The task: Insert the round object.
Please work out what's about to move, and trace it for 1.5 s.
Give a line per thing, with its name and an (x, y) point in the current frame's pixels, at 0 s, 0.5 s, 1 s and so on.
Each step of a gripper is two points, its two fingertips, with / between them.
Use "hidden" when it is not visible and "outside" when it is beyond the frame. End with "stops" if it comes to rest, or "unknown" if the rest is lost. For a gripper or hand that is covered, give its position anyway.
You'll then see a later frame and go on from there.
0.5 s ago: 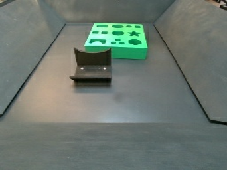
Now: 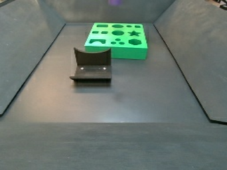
purple cylinder: (115, 0) (115, 10) (116, 16) (118, 19)
robot gripper: outside (107, 10)/(123, 10) (108, 11)/(124, 12) (110, 14)/(125, 14)

